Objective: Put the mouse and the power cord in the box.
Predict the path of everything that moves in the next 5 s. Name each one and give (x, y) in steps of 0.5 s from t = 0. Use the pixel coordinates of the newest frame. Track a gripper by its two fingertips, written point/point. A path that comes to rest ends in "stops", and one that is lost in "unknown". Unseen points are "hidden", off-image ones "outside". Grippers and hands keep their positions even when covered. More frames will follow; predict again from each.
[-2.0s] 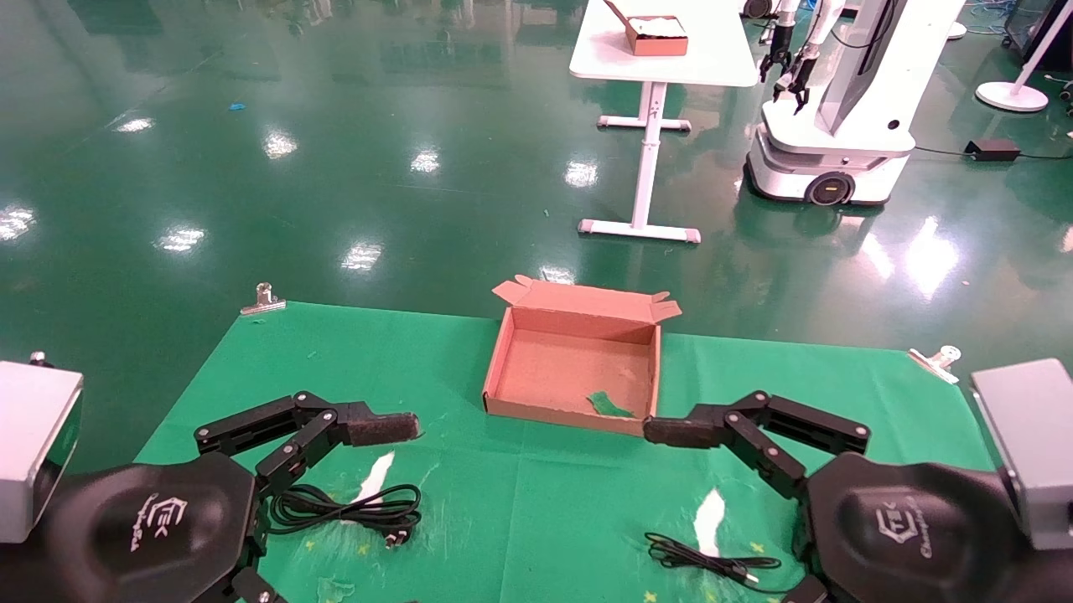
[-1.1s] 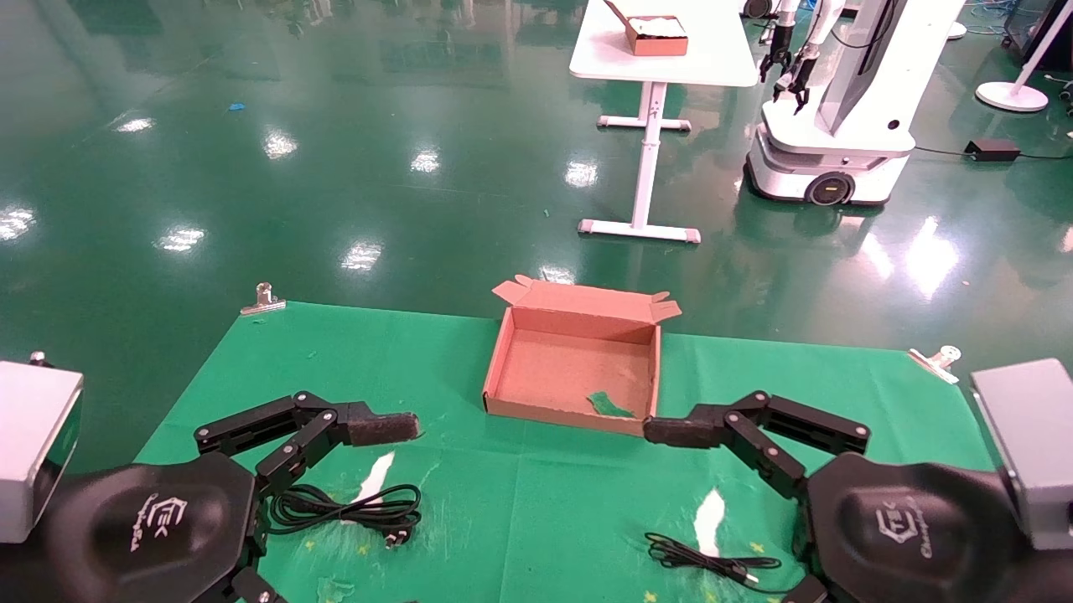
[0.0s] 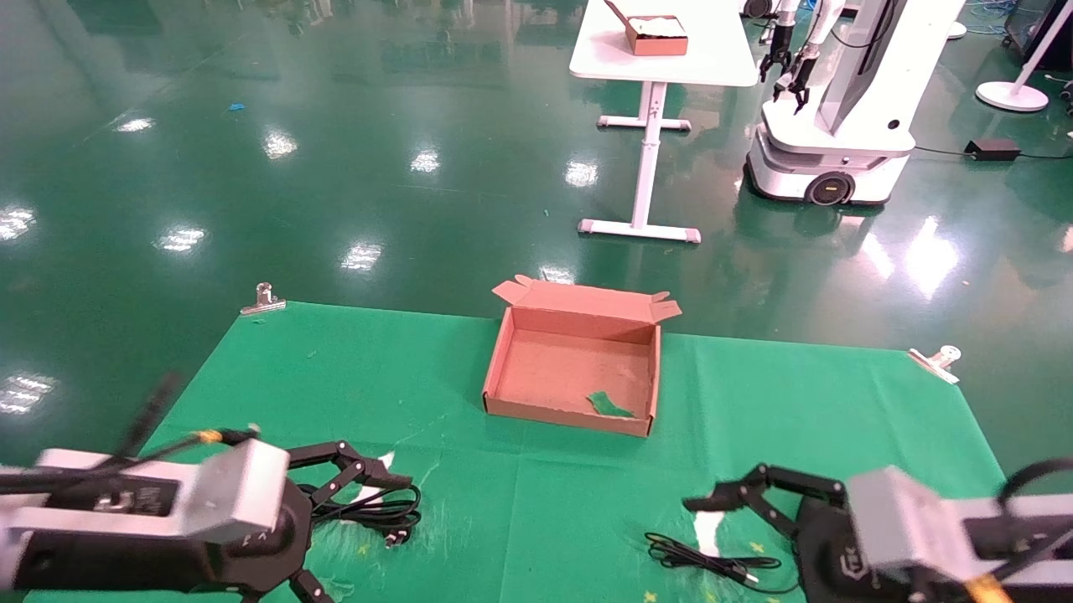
black bundled power cord: (342, 511) (342, 511) (342, 511) (342, 511) (342, 511) (347, 508) (352, 503) (343, 459) (381, 323) (453, 209) (442, 217)
black wired mouse: (785, 549) (785, 549) (785, 549) (785, 549) (785, 549) (783, 547) (783, 546) (795, 500) (729, 386) (591, 330) (593, 369)
robot's left gripper: outside/(404, 508) (351, 558)/(367, 481) (335, 525)/(346, 459) (329, 529)/(340, 464) (332, 524)/(342, 468) (339, 514)/(345, 480) (343, 503)/(344, 492) (341, 480)/(341, 472) (387, 334)/(384, 328) (455, 213)/(451, 207) (434, 239)/(431, 233)
robot's right gripper: outside/(692, 504) (712, 581)/(703, 500) (710, 566)/(701, 495) (719, 569)/(709, 500) (716, 565)/(708, 504) (709, 552)/(704, 516) (705, 540)/(704, 528) (720, 469)/(720, 464) (707, 289)/(708, 284) (589, 272)/(591, 268) (585, 312)/(587, 308)

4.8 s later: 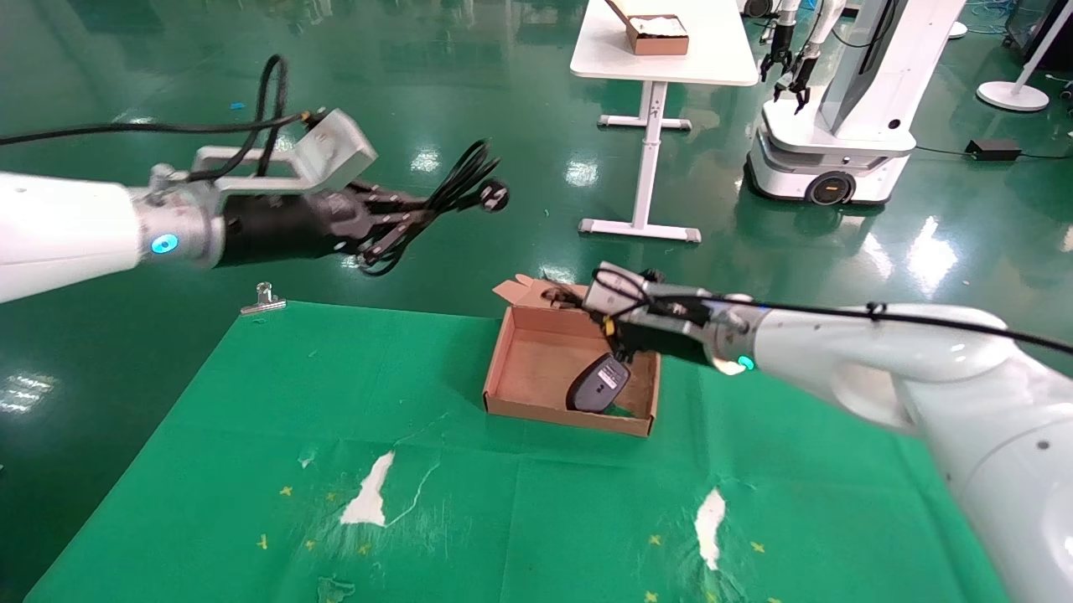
black bundled power cord: (433, 208) (456, 231) (529, 266) (579, 315) (574, 366) stops
robot's left gripper: (439, 225)/(436, 219) (462, 248)/(460, 242) (534, 265)/(532, 259) (574, 287)/(571, 281) (587, 314)/(577, 299) (581, 359)/(556, 324) (544, 400)/(512, 339) (475, 479)/(453, 380) outside/(401, 454) stops
robot's right gripper: (588, 300)/(589, 296) (604, 311)/(607, 304) (706, 226)/(719, 201) (801, 281)/(824, 227) (791, 317)/(818, 251) (738, 330)/(768, 262) (699, 364)/(727, 288) (670, 445)/(691, 345) (654, 586)/(661, 438) (654, 590)/(661, 440) (655, 580)/(663, 434)

